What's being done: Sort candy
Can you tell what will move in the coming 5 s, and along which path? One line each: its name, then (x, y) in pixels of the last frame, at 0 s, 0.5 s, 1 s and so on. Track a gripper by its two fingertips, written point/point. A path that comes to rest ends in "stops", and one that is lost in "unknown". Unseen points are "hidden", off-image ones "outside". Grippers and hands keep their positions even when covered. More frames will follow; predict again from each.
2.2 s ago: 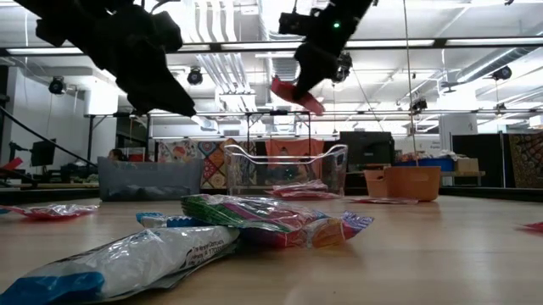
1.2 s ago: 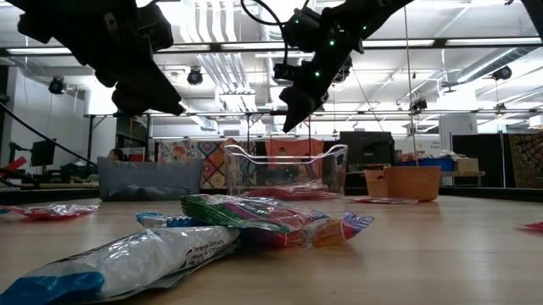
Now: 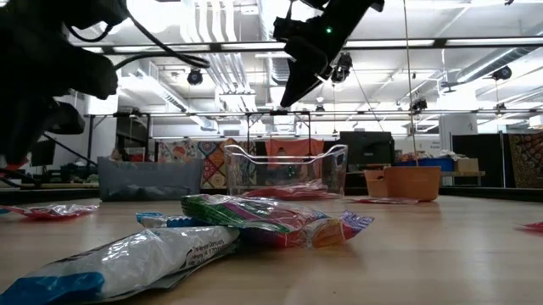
white and blue chocolate bar: (2, 211) (2, 211) (2, 211) (2, 212) hidden hidden (71, 111) (144, 106) (152, 141) (160, 175) (158, 189)
robot's left gripper: (7, 162)/outside outside outside outside outside outside (89, 109)/(88, 109) (157, 110)/(157, 110) (168, 157)/(167, 157) (168, 175)/(167, 176) (170, 159)/(172, 160)
robot's right gripper: (286, 105)/(289, 104) (287, 103)/(290, 103) (287, 103)/(290, 103) (288, 102)/(288, 107) (300, 114)/(298, 119) (290, 109)/(288, 115) (295, 108)/(292, 114) (326, 74)/(320, 85) (367, 88)/(364, 99) (366, 86)/(363, 97) (364, 79)/(361, 90)

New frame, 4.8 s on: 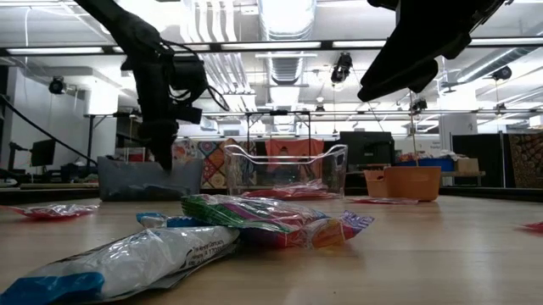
purple candy packet: hidden hidden hidden hidden hidden hidden hidden hidden (416, 97) (384, 125) (389, 143)
robot's left gripper: (168, 169)/(168, 171) (188, 134)/(190, 133) (208, 90)/(208, 86) (217, 78)/(217, 74) (220, 92)/(220, 89) (223, 97)/(223, 94) (224, 96)/(224, 92) (228, 98)/(229, 95) (234, 102)/(235, 100) stops
robot's right gripper: (365, 86)/(363, 97) (362, 57)/(360, 71) (468, 83)/(465, 107) outside outside outside outside outside (395, 82)/(395, 82) (395, 131)/(395, 131) (404, 148)/(404, 148)

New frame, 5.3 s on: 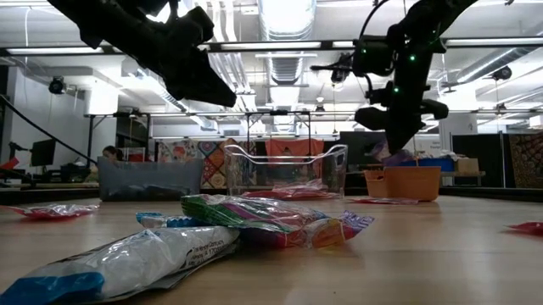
purple candy packet: (391, 154) (388, 164) (385, 173) stops
red candy packet: (51, 212) (51, 212) (51, 212) (51, 212) (51, 212) (51, 212) (52, 208) (70, 194) (97, 175) (194, 122) (245, 126)
robot's left gripper: (233, 103)/(235, 100) (225, 114)/(227, 110) (158, 156)/(163, 150) (96, 181)/(101, 179) (43, 183)/(47, 185) (59, 192)/(70, 195) (59, 201)/(81, 204) (66, 215)/(76, 217) (115, 181)/(116, 181) (212, 117)/(212, 117) (256, 119)/(256, 120)
robot's right gripper: (393, 150)/(396, 150) (386, 147)/(396, 145) (365, 117)/(374, 119) (357, 108)/(365, 110) (358, 109)/(365, 110) (362, 116)/(370, 117) (361, 120)/(369, 121) (360, 119)/(368, 120) (359, 118)/(366, 119) (361, 107)/(366, 110) (385, 85)/(387, 93)

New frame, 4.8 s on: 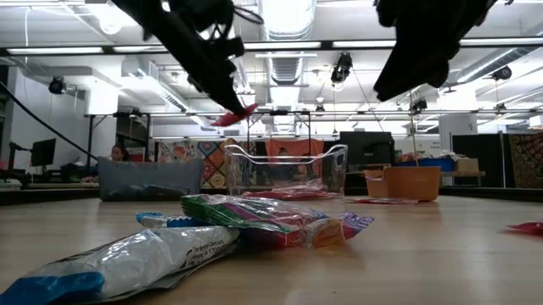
red candy packet: (234, 115) (266, 148) (282, 176) (285, 186) stops
green and pink candy packet: (252, 213) (252, 213) (252, 213) (252, 213) (252, 213) (252, 213) (252, 213) (258, 212) (264, 210) (280, 186) (299, 157)
white and blue chocolate bar: (173, 222) (173, 222) (173, 222) (173, 222) (173, 222) (173, 222) (173, 222) (160, 222) (145, 223) (138, 224) (138, 224)
robot's left gripper: (242, 113)/(242, 113) (268, 141)/(268, 141) (266, 151)/(266, 152) (257, 145)/(258, 147) (258, 124)/(255, 123) (229, 102)/(228, 91) (224, 115)/(203, 97) (256, 198)/(246, 201) (248, 218)/(247, 219) (277, 177)/(277, 177) (295, 148)/(295, 148)
robot's right gripper: (377, 92)/(380, 99) (392, 77)/(394, 87) (393, 76)/(394, 86) (394, 76)/(397, 87) (421, 72)/(420, 86) (489, 62)/(475, 81) (522, 94)/(505, 108) (530, 101)/(512, 114) (491, 93)/(479, 104) (396, 71)/(395, 83) (326, 132)/(348, 154)

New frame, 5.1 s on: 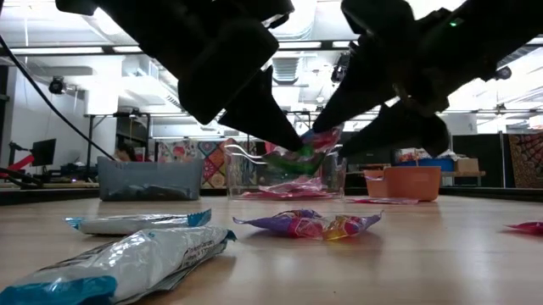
green and pink candy packet: (303, 151) (306, 142) (342, 118) (400, 139) (398, 155) hidden hidden hidden hidden hidden hidden
white and blue chocolate bar: (138, 224) (138, 224) (138, 224) (138, 224) (138, 224) (138, 224) (138, 224) (138, 224) (138, 224) (138, 224) (138, 207)
robot's left gripper: (297, 145)/(297, 145) (301, 139)/(301, 139) (275, 93)/(275, 93) outside (164, 5)/(164, 5) (150, 32)/(141, 23) (96, 94)/(57, 73) (110, 146)/(73, 135) (149, 203)/(123, 207) (160, 217)/(129, 234) (148, 220)/(144, 221)
robot's right gripper: (319, 132)/(341, 154) (320, 131)/(321, 132) (345, 89)/(345, 89) (396, 126)/(396, 126) (389, 148)/(389, 148) (388, 149)/(392, 148) (389, 126)/(397, 127) (378, 100)/(383, 104) (381, 87)/(385, 94) (379, 76)/(383, 85) (375, 69)/(378, 80)

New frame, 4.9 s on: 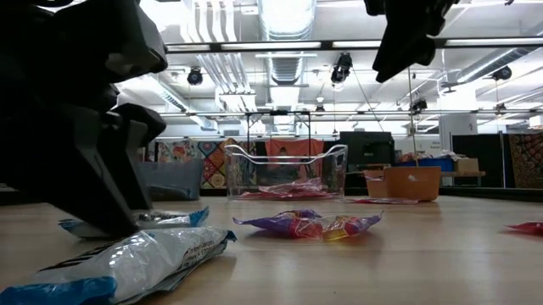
white and blue chocolate bar: (135, 223) (146, 164) (171, 80) (161, 123) (152, 166) (148, 183) (148, 183) (148, 183) (148, 183) hidden hidden
purple candy packet: (308, 225) (308, 225) (308, 225) (308, 225) (308, 225) (308, 225) (308, 225) (308, 225) (308, 225) (310, 222) (316, 216)
robot's left gripper: (149, 227)/(135, 235) (142, 161)/(141, 161) (176, 78)/(176, 78) (157, 135)/(157, 135) (154, 153)/(157, 155) (187, 123)/(189, 118) (198, 63)/(193, 52) (238, 91)/(232, 82) (264, 130)/(249, 120) (283, 203)/(269, 211) (276, 237)/(272, 242)
robot's right gripper: (378, 71)/(380, 80) (374, 76)/(374, 88) (370, 60)/(367, 79) (371, 83)/(369, 98) (372, 90)/(371, 106) (372, 92)/(371, 109) (382, 127)/(375, 138) (526, 116)/(499, 133) outside/(533, 115) outside/(523, 115) (529, 92)/(503, 113)

